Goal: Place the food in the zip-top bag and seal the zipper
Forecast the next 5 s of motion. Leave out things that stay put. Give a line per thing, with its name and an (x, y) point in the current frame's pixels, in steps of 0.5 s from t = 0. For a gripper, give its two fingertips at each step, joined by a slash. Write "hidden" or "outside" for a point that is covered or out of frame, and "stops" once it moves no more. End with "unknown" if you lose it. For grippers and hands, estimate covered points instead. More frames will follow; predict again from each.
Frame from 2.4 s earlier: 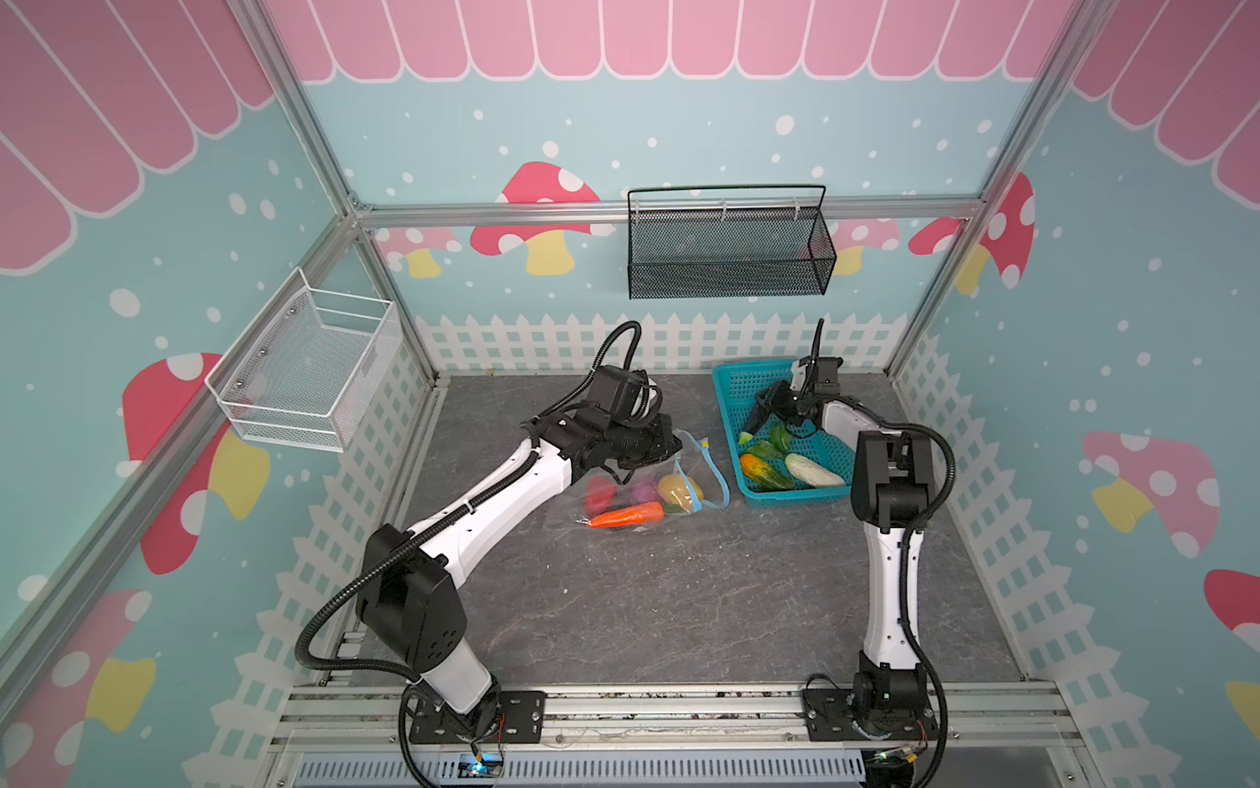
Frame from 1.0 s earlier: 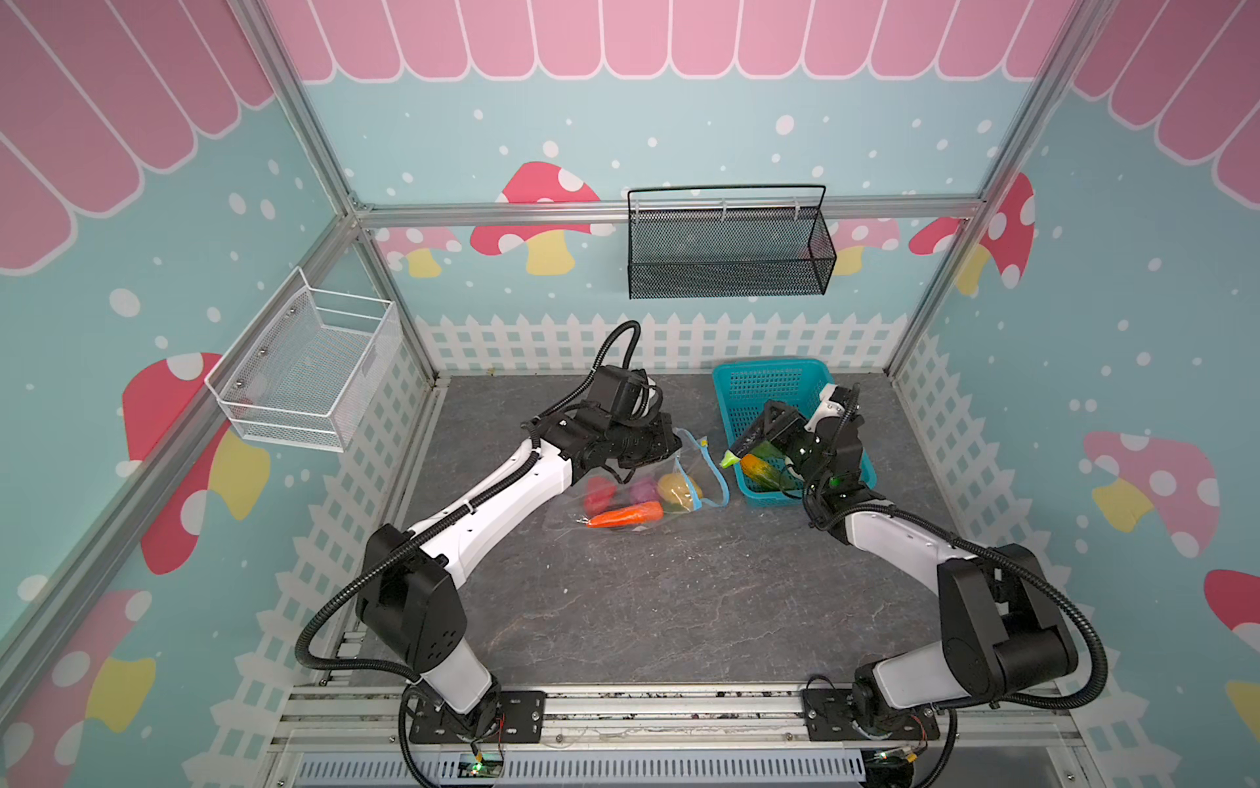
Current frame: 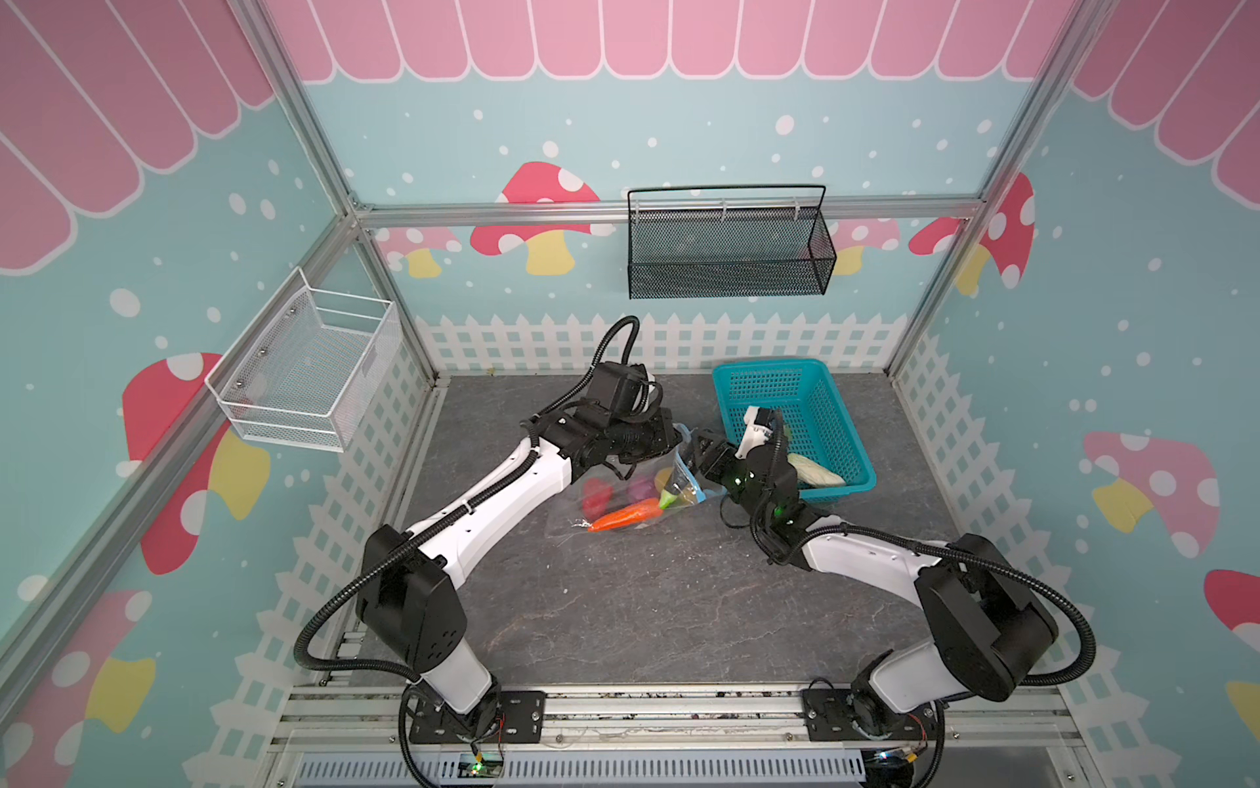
clear zip-top bag with blue zipper: (642, 485) (642, 485) (642, 485) (640, 482) (638, 480) (638, 478) (637, 475) (643, 462) stops
dark eggplant with green stem: (689, 479) (675, 492) (673, 494) (671, 492) (666, 490) (658, 487) (650, 484) (643, 479) (632, 478) (618, 479) (616, 487)
yellow-brown potato: (669, 483) (665, 485) (665, 485) (666, 484) (671, 482) (672, 478) (668, 475) (662, 474) (658, 472) (642, 471) (621, 480)
robot's left gripper: (680, 438)/(681, 438) (679, 438)/(680, 437) (679, 437)/(680, 437) (675, 432)/(676, 432) (668, 427)/(668, 427) (667, 425)/(667, 424) (661, 422)/(662, 422) (651, 413)/(652, 413) (632, 405)/(632, 404) (619, 403)/(619, 403) (626, 413)/(626, 412)
robot's right gripper: (696, 432)/(708, 439) (684, 434)/(704, 444) (693, 441)/(706, 448) (684, 450)/(698, 456) (712, 445)/(733, 450) (710, 470)/(721, 473) (706, 466)/(708, 466) (687, 442)/(689, 442) (674, 426)/(676, 426) (664, 424)/(667, 424) (682, 423)/(697, 421)

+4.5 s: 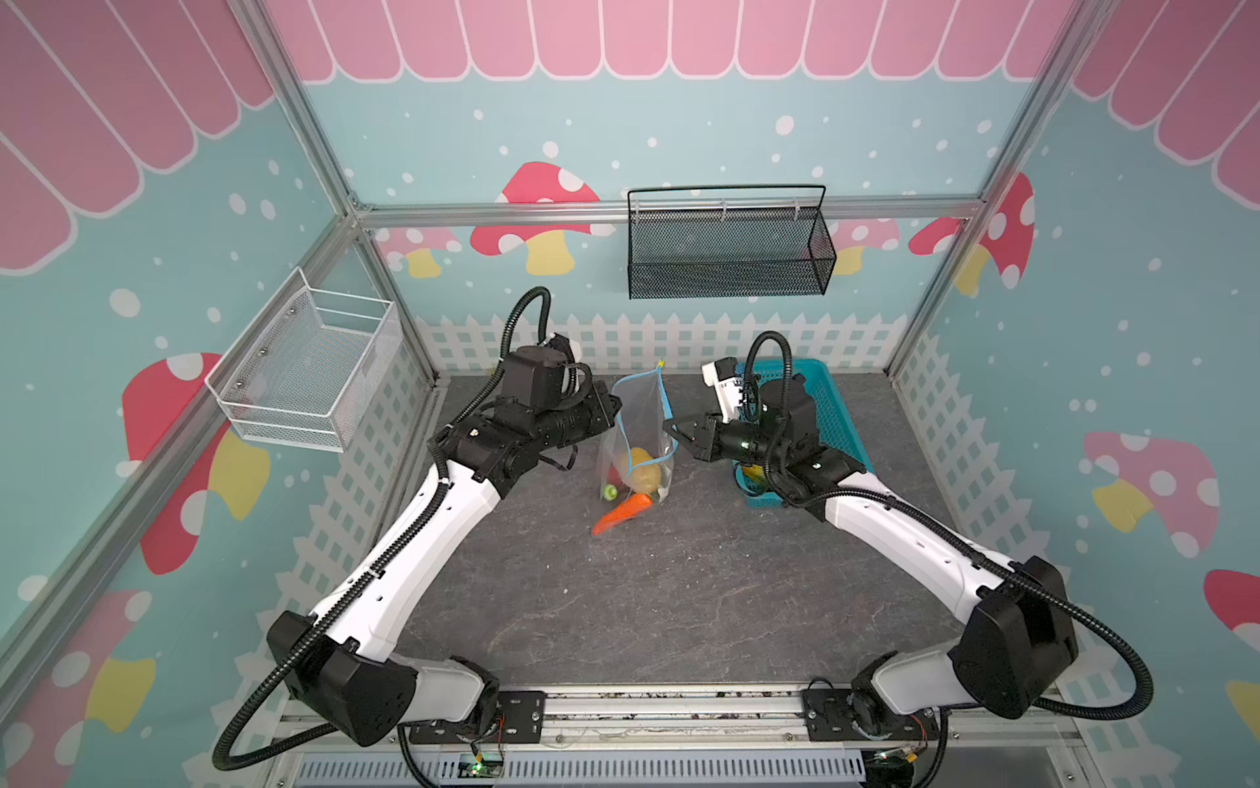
orange and green papaya: (764, 473) (764, 473) (764, 473) (764, 473) (764, 472) (763, 467) (761, 456) (759, 447) (756, 445) (754, 439) (746, 417)
yellow-brown potato: (642, 471) (621, 480) stops
robot's right gripper: (664, 424)/(667, 424) (682, 423)/(697, 421) (746, 409)/(780, 404) (767, 437)/(803, 437) (767, 463)/(799, 466) (762, 483)/(792, 485) (760, 459)/(781, 461) (749, 449)/(774, 451) (741, 443)/(761, 443) (743, 441)/(759, 442) (743, 416)/(758, 418)

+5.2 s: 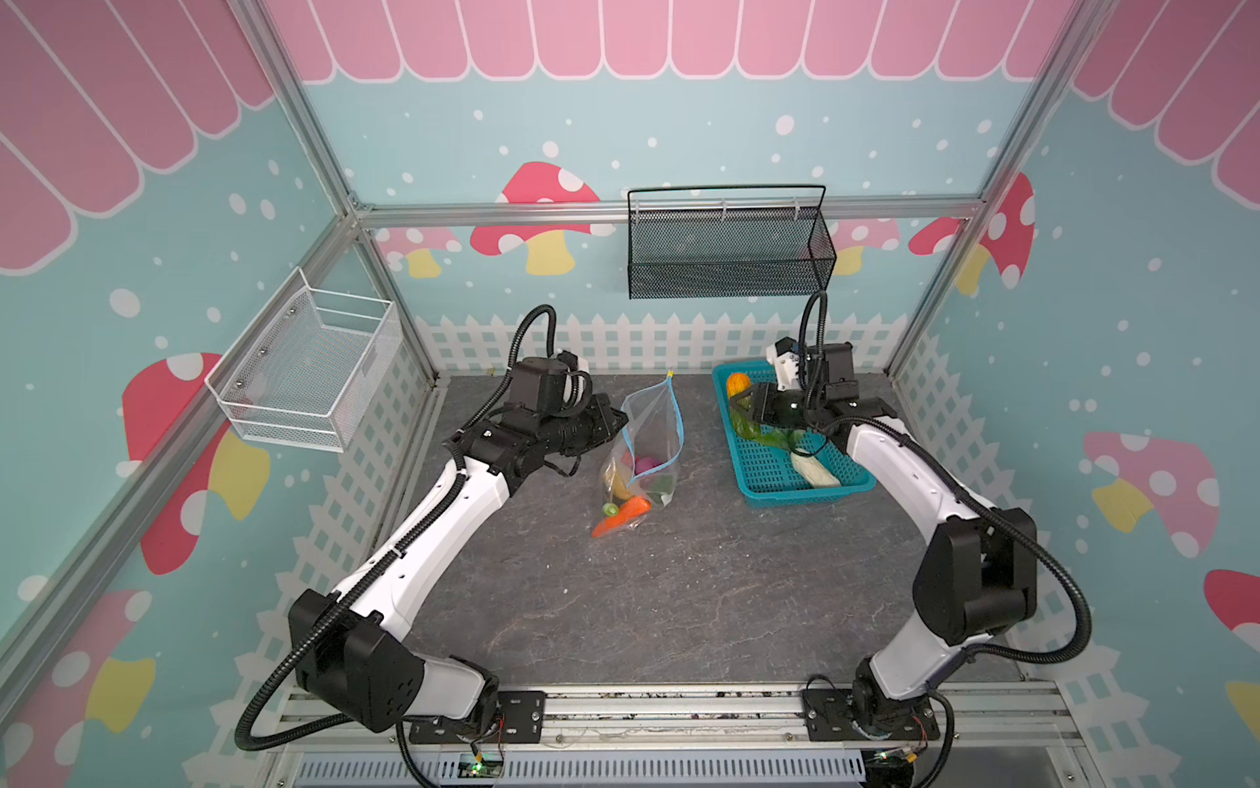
orange and green papaya: (742, 408) (707, 394) (664, 396) (661, 414) (660, 426) (663, 426) (655, 436) (647, 452) (640, 461) stops
robot's right gripper: (732, 401)/(745, 405) (696, 387)/(705, 392) (651, 390)/(664, 393) (650, 408)/(664, 410) (647, 422)/(662, 423) (652, 423)/(669, 424) (650, 427)/(674, 427) (650, 427)/(675, 426) (730, 398)/(759, 395) (799, 456)/(832, 457) (796, 463)/(827, 463)

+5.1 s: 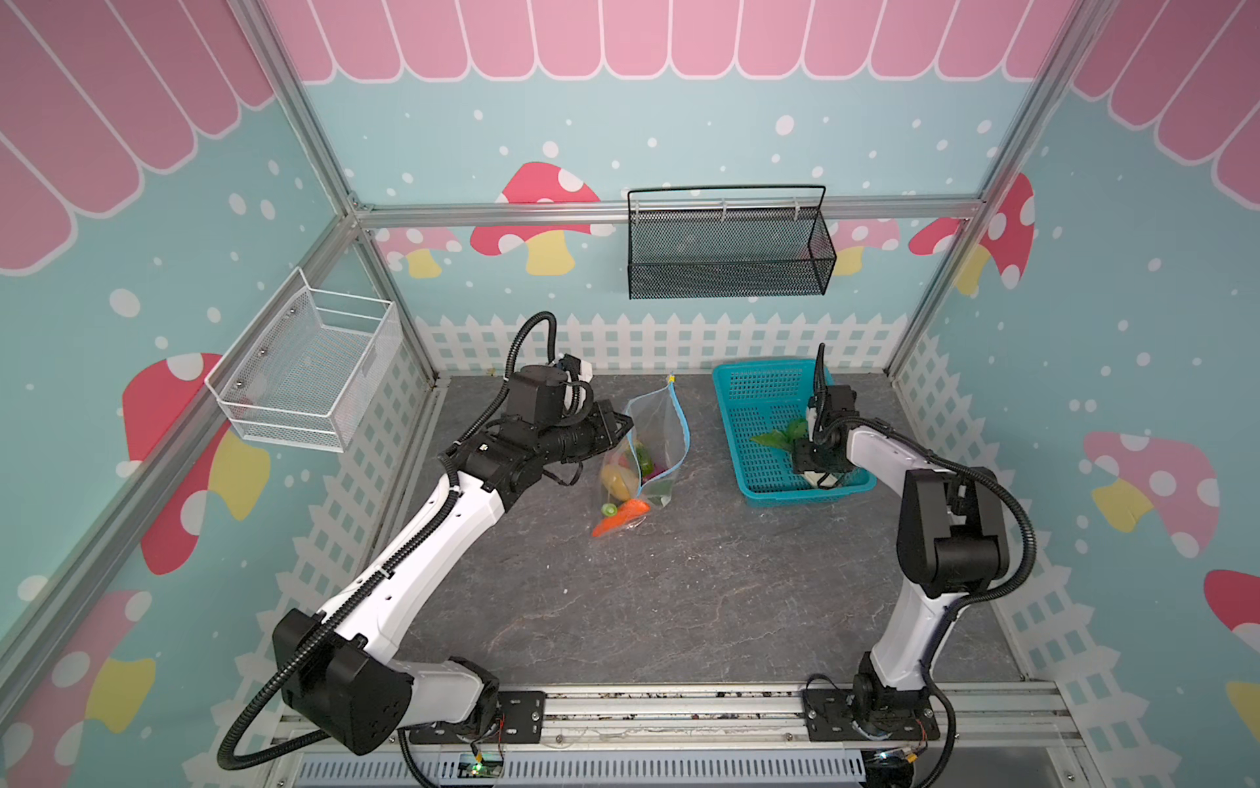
white radish with green leaves: (803, 455) (803, 454) (795, 452) (782, 442) (762, 408) (730, 378) (691, 363) (660, 380) (649, 394) (650, 414) (654, 445)
robot's right gripper: (796, 463)/(828, 462) (794, 463)/(817, 462) (789, 462)/(808, 462) (765, 449)/(782, 453) (762, 404)/(776, 411) (717, 367)/(732, 369) (676, 355)/(692, 351) (640, 387)/(656, 381) (629, 403)/(645, 398) stops

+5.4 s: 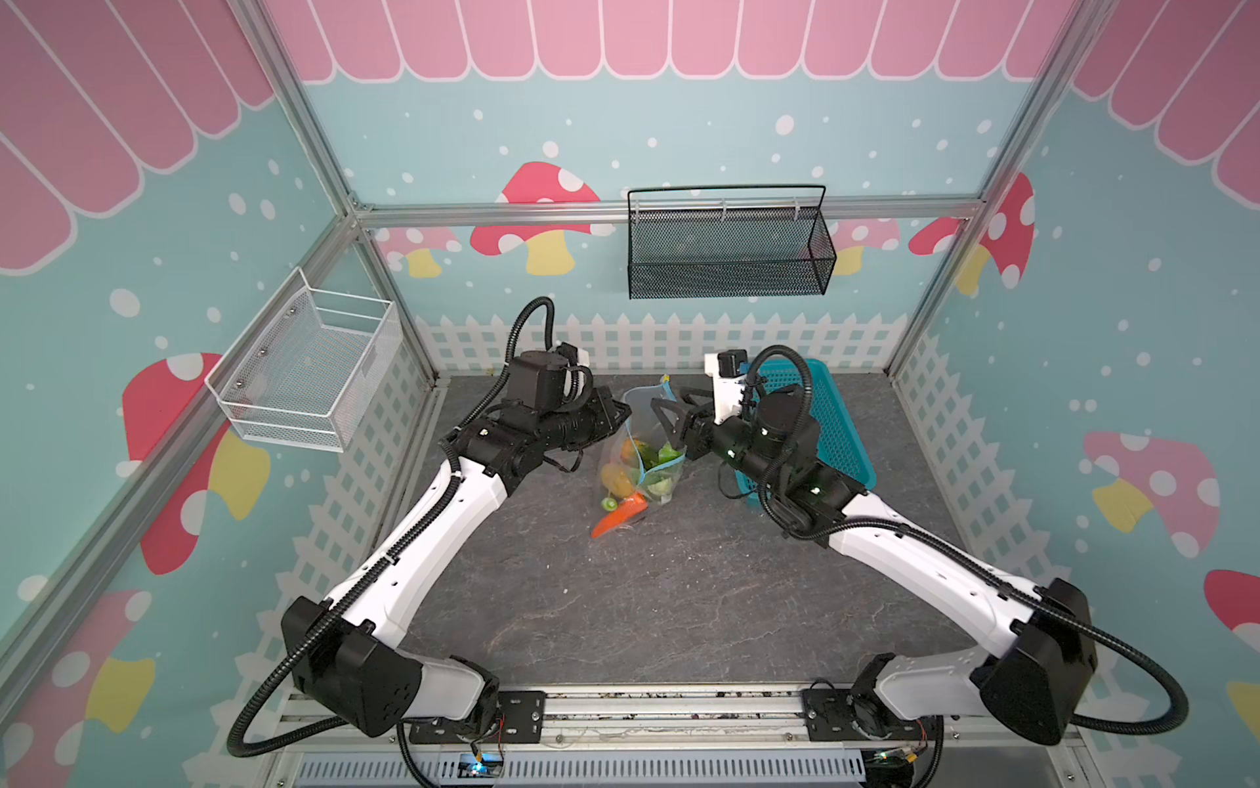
white radish with green leaves: (658, 471) (659, 472) (658, 473) (656, 470) (670, 481) (667, 486) (665, 487) (665, 488) (664, 489) (660, 482) (636, 485)
orange carrot: (620, 514) (620, 514) (620, 514) (620, 514) (645, 517) (645, 520) (642, 520) (640, 520) (637, 520) (639, 519) (600, 508)
yellow-brown potato: (618, 479) (618, 479) (617, 479) (618, 479) (643, 485) (645, 487) hidden hidden hidden (642, 485) (620, 477)
purple onion: hidden hidden hidden hidden (695, 487) (686, 488) (683, 489) (683, 489) (683, 489) (686, 489) (654, 504)
robot's left gripper: (628, 411)/(629, 411) (628, 411)/(629, 411) (628, 411)/(629, 411) (629, 413)/(630, 412) (645, 405)/(646, 405) (649, 425)/(667, 423) (631, 451)/(674, 459) (634, 467)/(662, 475) (649, 472)/(650, 473) (617, 447)/(618, 447) (608, 434)/(609, 434)
robot's right gripper: (653, 401)/(679, 392) (688, 433)/(701, 432) (680, 444)/(682, 444) (674, 435)/(675, 435) (663, 411)/(664, 411) (667, 409)/(668, 409) (667, 408)/(667, 408) (666, 406)/(667, 406) (667, 405)/(668, 405) (680, 403)/(707, 381) (714, 413)/(727, 381)

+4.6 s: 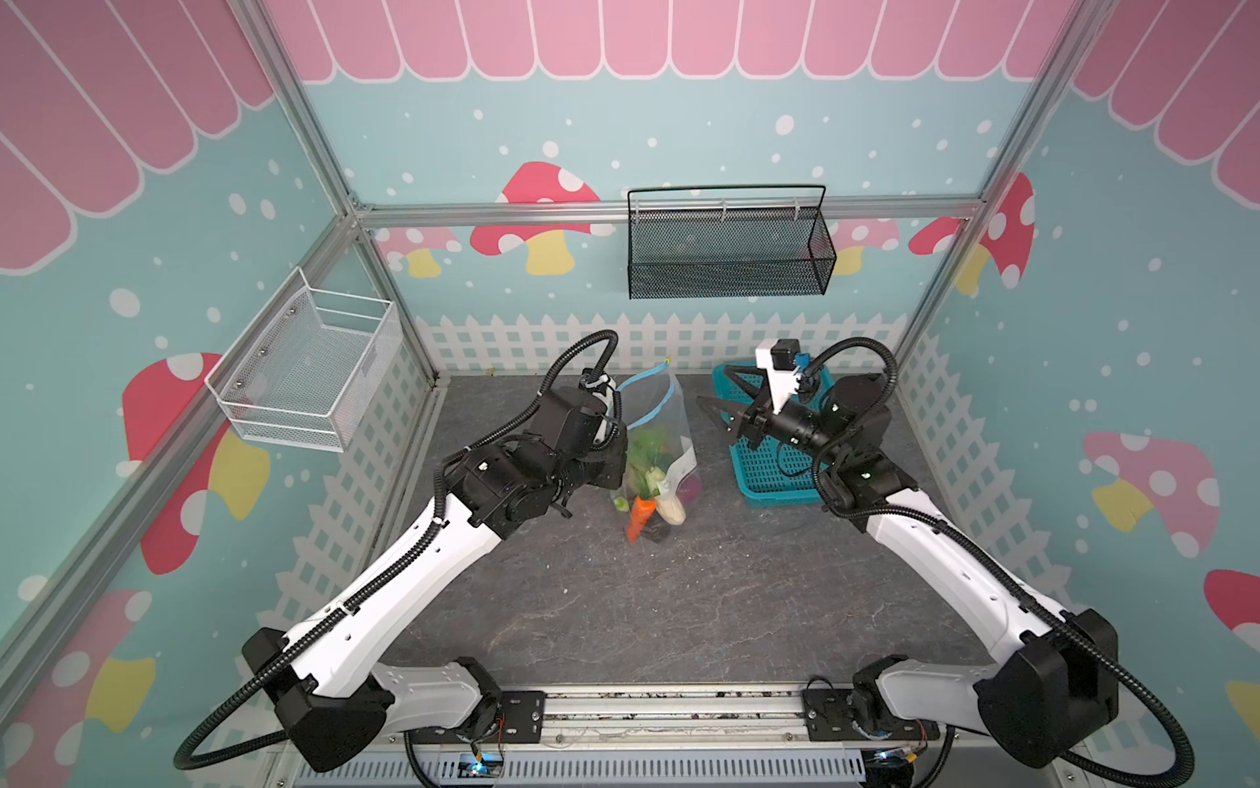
clear zip-top bag with blue zipper: (656, 455) (634, 460) (620, 465) (618, 464) (615, 464) (612, 463) (615, 463) (623, 465) (626, 481) stops
dark eggplant with green stem: (630, 494) (591, 494) (573, 502) (574, 503) (574, 504) (575, 504) (576, 501) (588, 494) (597, 501) stops
white radish with green leaves: (659, 481) (630, 486) (616, 494) (618, 494) (619, 494) (620, 494) (622, 494) (632, 496) (634, 507) stops
orange carrot: (640, 518) (591, 505) (573, 510) (574, 511) (576, 512) (577, 512) (579, 511) (593, 505) (605, 513) stops
yellow-brown potato: (642, 485) (614, 475) (601, 479) (601, 477) (602, 476) (602, 475) (605, 475) (625, 475) (630, 489) stops
purple onion: (687, 489) (646, 508) (630, 518) (631, 516) (631, 514) (632, 512) (634, 512) (649, 513) (673, 521) stops
robot's left gripper: (616, 444)/(616, 445) (603, 430)/(604, 430) (594, 430)/(595, 431) (585, 427)/(586, 427) (585, 435)/(585, 435) (585, 435)/(586, 435) (581, 436)/(582, 436) (558, 433)/(558, 434) stops
robot's right gripper: (698, 398)/(723, 371) (713, 414)/(724, 382) (709, 415)/(713, 392) (688, 426)/(687, 401) (667, 418)/(663, 387) (661, 408)/(659, 394) (666, 404)/(666, 403) (683, 413)/(683, 411) (693, 438)/(693, 437) stops

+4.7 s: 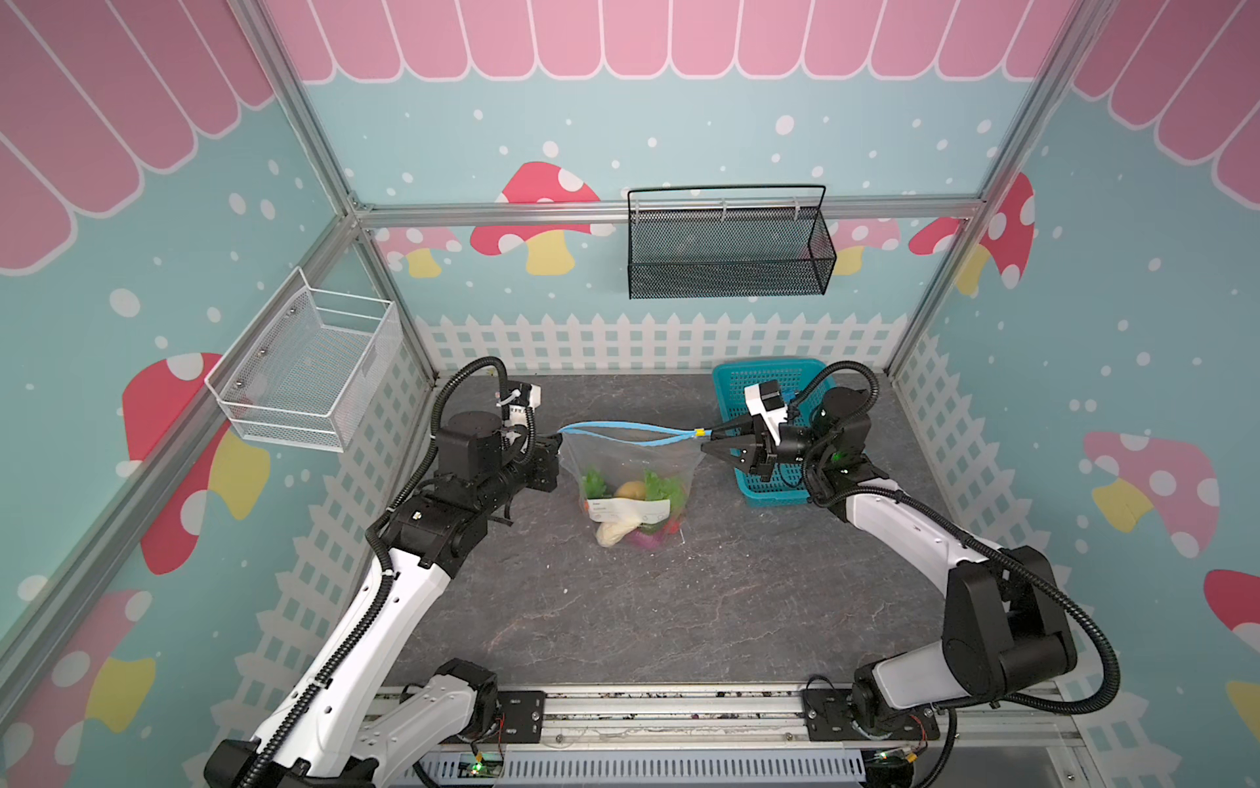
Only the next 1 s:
robot's left gripper: (559, 438)/(560, 438) (560, 438)/(562, 438) (590, 407)/(624, 427)

